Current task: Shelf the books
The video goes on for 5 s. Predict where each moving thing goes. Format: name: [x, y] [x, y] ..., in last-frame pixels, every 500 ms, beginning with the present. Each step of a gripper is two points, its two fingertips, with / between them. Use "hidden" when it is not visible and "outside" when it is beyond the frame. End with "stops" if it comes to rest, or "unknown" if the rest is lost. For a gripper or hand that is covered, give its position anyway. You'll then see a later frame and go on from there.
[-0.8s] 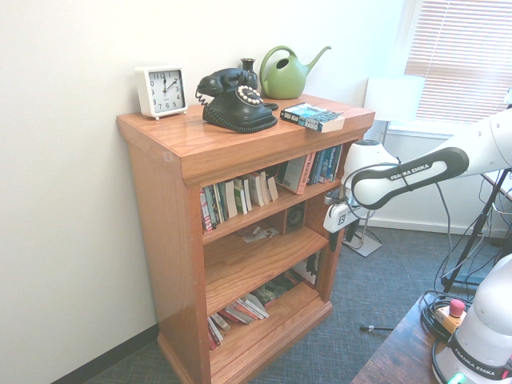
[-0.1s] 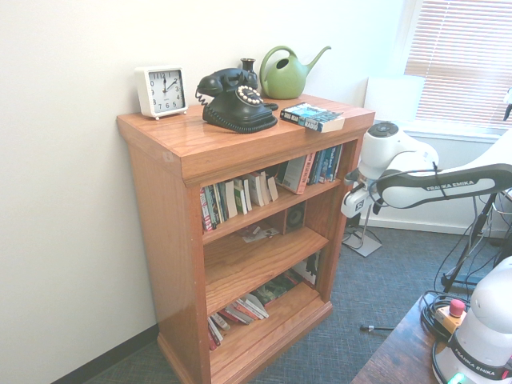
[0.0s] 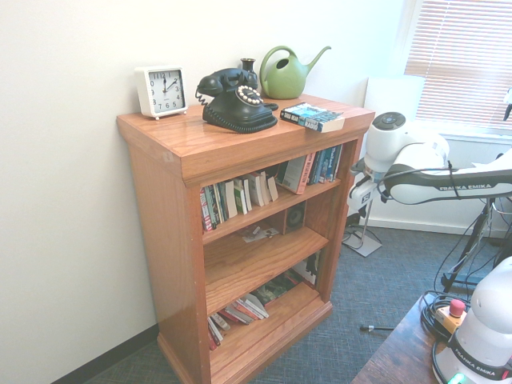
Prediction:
blue paperback book: [312, 118] [312, 118] [312, 118] [312, 118] [312, 118] [312, 118] [312, 118] [312, 118] hidden hidden [352, 190]
robot gripper: [352, 221]/[370, 213] [364, 175]/[378, 159] [352, 145]/[359, 121] [348, 140]/[356, 116] [345, 134]/[352, 111] [339, 131]/[344, 113] [333, 128]/[337, 114] [329, 126]/[331, 115] [334, 126]/[337, 116] [341, 142]/[344, 133] [350, 180]/[355, 173]

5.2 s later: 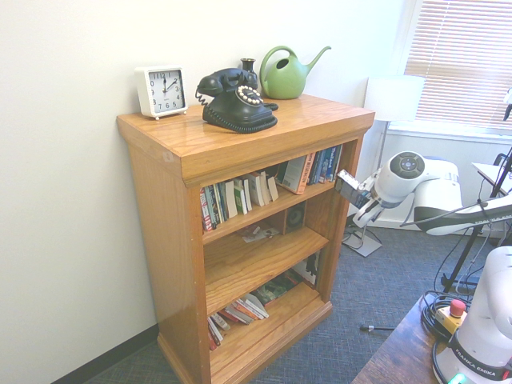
blue paperback book: [352, 190] [338, 198] [328, 194] [318, 188] [304, 186] [291, 178] [283, 178] [280, 178] [280, 180] [281, 183] [282, 186]
robot gripper: [354, 195]/[359, 189] [340, 203]/[345, 197] [330, 199]/[335, 192] [321, 194]/[326, 187] [307, 191]/[312, 184] [294, 183]/[299, 178] [284, 183]/[290, 176] [279, 184]/[289, 173] [281, 191]/[294, 176] [284, 198]/[300, 180] [288, 205]/[306, 185]

